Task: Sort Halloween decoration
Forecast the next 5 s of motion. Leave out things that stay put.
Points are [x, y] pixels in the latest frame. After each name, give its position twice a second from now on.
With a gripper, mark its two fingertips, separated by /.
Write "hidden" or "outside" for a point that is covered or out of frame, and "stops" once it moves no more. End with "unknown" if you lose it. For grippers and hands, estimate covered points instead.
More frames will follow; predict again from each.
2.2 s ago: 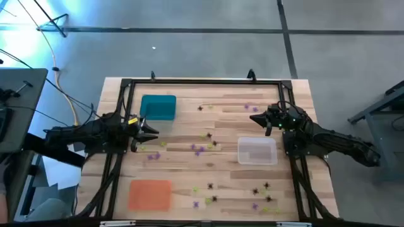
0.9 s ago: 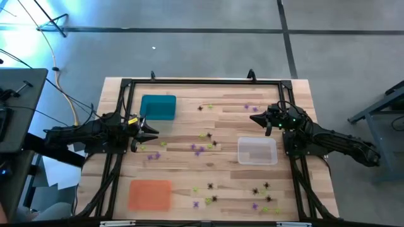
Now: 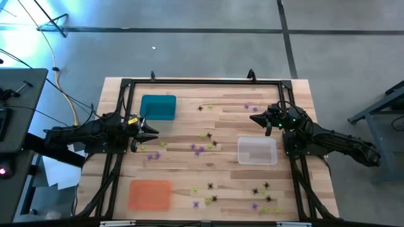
robot's left gripper: [159, 134]/[158, 137] [159, 134]/[158, 137] [159, 134]/[158, 137] [159, 134]/[158, 137] [159, 134]/[158, 137] [159, 134]/[158, 137] [159, 134]/[158, 137] [159, 134]/[158, 137] [159, 130]/[159, 134] [158, 122]/[158, 124] [158, 119]/[158, 121]

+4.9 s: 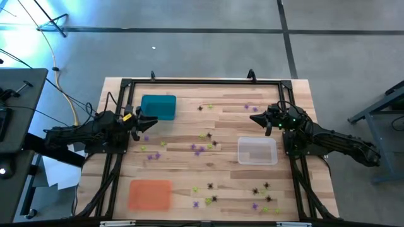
robot's left gripper: [158, 119]/[158, 121] [157, 117]/[157, 120] [156, 115]/[155, 118] [156, 111]/[156, 113] [165, 113]/[165, 115] [179, 113]/[180, 115] [181, 112]/[182, 114] [182, 110]/[183, 113] [182, 106]/[182, 107] stops
robot's right gripper: [249, 117]/[249, 117] [249, 117]/[249, 117] [249, 117]/[249, 117] [249, 117]/[249, 117] [249, 117]/[249, 117] [249, 117]/[249, 117] [249, 117]/[249, 117] [251, 113]/[251, 113] [253, 110]/[253, 110] stops

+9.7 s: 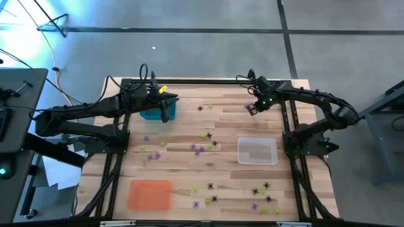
purple toy spider: hidden [246, 125] hidden hidden [254, 154] [254, 154] [254, 154] [254, 154] [254, 154] [254, 154] hidden
robot's left gripper: [178, 96]/[179, 98] [178, 96]/[179, 98] [178, 95]/[179, 97] [178, 95]/[179, 97] [178, 95]/[179, 97] [176, 97]/[177, 99] [173, 92]/[174, 94] [171, 89]/[172, 91] stops
robot's right gripper: [256, 110]/[256, 110] [246, 128]/[246, 128] [256, 148]/[256, 148] [255, 148]/[257, 147] [249, 125]/[252, 124] [245, 111]/[248, 109] [245, 107]/[248, 105] [246, 111]/[248, 109] [248, 111]/[248, 111] [250, 107]/[250, 107] [249, 135]/[249, 135]

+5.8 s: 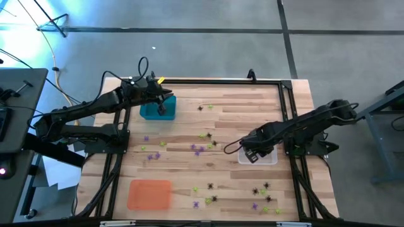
purple toy spider: hidden hidden hidden [254, 154] [254, 154] [254, 154] [254, 154] [254, 154] [254, 153] [258, 151] [262, 148]
clear plastic container: [258, 151] [258, 151] [258, 151] [258, 151] [258, 151] [258, 151] [257, 151] [257, 151] [257, 149] [262, 145] [266, 140]
robot's left gripper: [172, 92]/[173, 94] [172, 93]/[173, 95] [171, 95]/[172, 96] [171, 95]/[172, 97] [173, 98]/[173, 100] [173, 99]/[174, 101] [173, 100]/[174, 101] [174, 99]/[175, 100] [175, 103]/[176, 105] [177, 110]/[178, 112] [178, 110]/[178, 112]
robot's right gripper: [262, 153]/[262, 153] [261, 153]/[264, 152] [255, 162]/[258, 159] [262, 181]/[265, 180] [265, 185]/[268, 184] [264, 187]/[267, 186] [263, 183]/[265, 182] [262, 187]/[264, 185] [267, 187]/[271, 181] [264, 186]/[268, 180] [264, 186]/[267, 181]

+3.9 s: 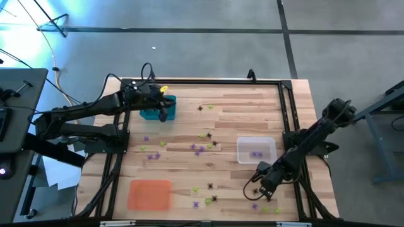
purple toy spider: [254, 154] [257, 151] [261, 149] [263, 148] [263, 148] hidden [263, 148] [263, 148] hidden hidden hidden
purple toy spider: [260, 154] [263, 153] [267, 152] [268, 152] [268, 152] hidden [268, 152] [268, 152] hidden hidden hidden
clear plastic container: [256, 150] [261, 145] [265, 141] stops
robot's left gripper: [175, 102]/[176, 103] [177, 109]/[178, 111] [178, 110]/[178, 112] [178, 110]/[178, 112] [178, 110]/[178, 112] [177, 111]/[178, 113] [177, 113]/[177, 115] [168, 108]/[169, 110] stops
robot's right gripper: [267, 189]/[271, 183] [265, 185]/[269, 179] [264, 186]/[267, 181] [266, 185]/[266, 185] [260, 180]/[260, 180] [226, 160]/[226, 160] [197, 163]/[197, 163] [172, 174]/[172, 174] [163, 190]/[163, 190] [163, 195]/[163, 192] [172, 191]/[171, 184]

